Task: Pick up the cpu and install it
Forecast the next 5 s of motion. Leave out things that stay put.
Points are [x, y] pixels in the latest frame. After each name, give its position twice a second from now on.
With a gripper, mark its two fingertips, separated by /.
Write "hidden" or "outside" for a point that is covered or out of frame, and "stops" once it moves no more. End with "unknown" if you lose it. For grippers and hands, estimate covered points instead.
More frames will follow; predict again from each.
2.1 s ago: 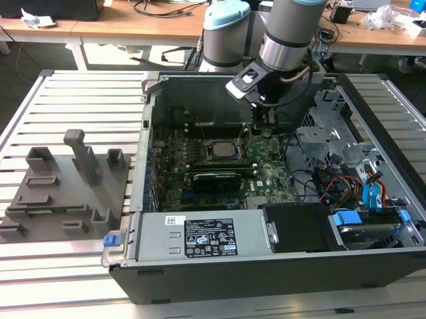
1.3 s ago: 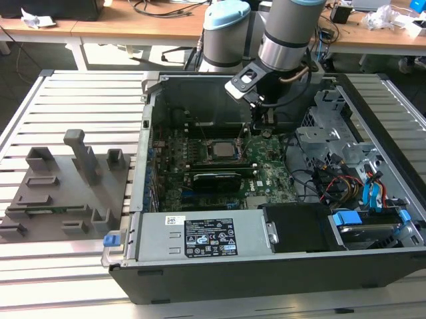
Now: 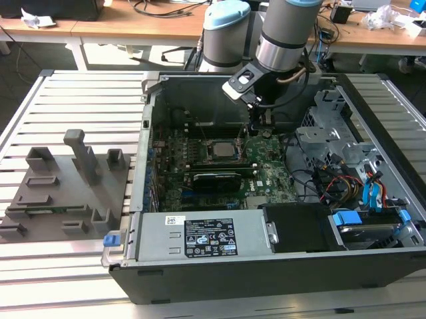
metal CPU socket retention plate: [242, 140] [242, 140] [242, 139] [241, 139] [240, 139] [236, 142] [231, 145] [225, 148] stops
gripper: [249, 140]/[249, 140] [248, 141]/[248, 140] [248, 141]/[248, 141] [247, 141]/[247, 141] [246, 141]/[246, 141] [244, 141]/[244, 141] [243, 142]/[243, 142] [240, 143]/[240, 143] [236, 144]/[236, 143] [233, 144]/[233, 144] [231, 146]/[231, 146]

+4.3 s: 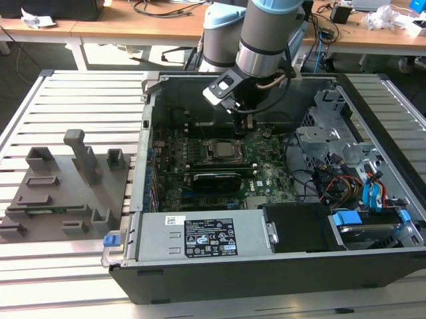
gripper: [235, 144]/[235, 144] [232, 145]/[232, 145] [231, 147]/[231, 147] [230, 151]/[230, 150] [225, 151]/[225, 151] [218, 152]/[218, 152] [216, 152]/[216, 152] [214, 153]/[214, 153] [217, 153]/[217, 153] [223, 152]/[223, 152] [224, 148]/[224, 148]

